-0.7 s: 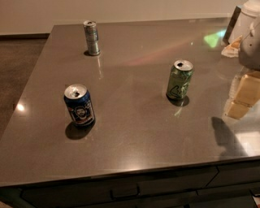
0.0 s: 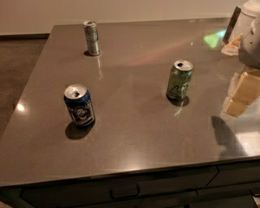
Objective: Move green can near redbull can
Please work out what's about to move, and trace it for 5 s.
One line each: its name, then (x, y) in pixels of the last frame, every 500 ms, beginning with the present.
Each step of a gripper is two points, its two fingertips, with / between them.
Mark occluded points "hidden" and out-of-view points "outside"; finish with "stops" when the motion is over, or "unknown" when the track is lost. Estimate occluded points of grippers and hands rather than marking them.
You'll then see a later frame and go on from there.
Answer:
green soda can: (180, 80) (180, 80) (180, 80) (180, 80) (180, 80) (180, 80) (178, 77) (176, 71) (168, 63) (160, 56) (156, 55)
robot gripper: (229, 116)/(223, 111) (216, 108)/(216, 97) (203, 99)/(208, 83) (190, 93)/(200, 73) (180, 90)/(191, 72) (174, 89)/(187, 71) (172, 84)/(182, 69) (170, 76)/(178, 66) (162, 66)/(169, 58) (154, 59)/(162, 51) (151, 58)/(158, 50)

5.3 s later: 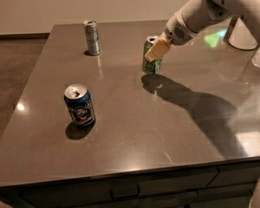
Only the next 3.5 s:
green soda can: (153, 55) (141, 52) (129, 48) (119, 46) (111, 43) (108, 43) (106, 44) (106, 45)
robot gripper: (147, 58)/(155, 50) (135, 55)/(143, 47) (123, 51)/(131, 44) (114, 48)/(121, 41) (106, 46)/(114, 39) (103, 46)/(111, 39) (101, 46)/(110, 40) (96, 52)/(112, 37)

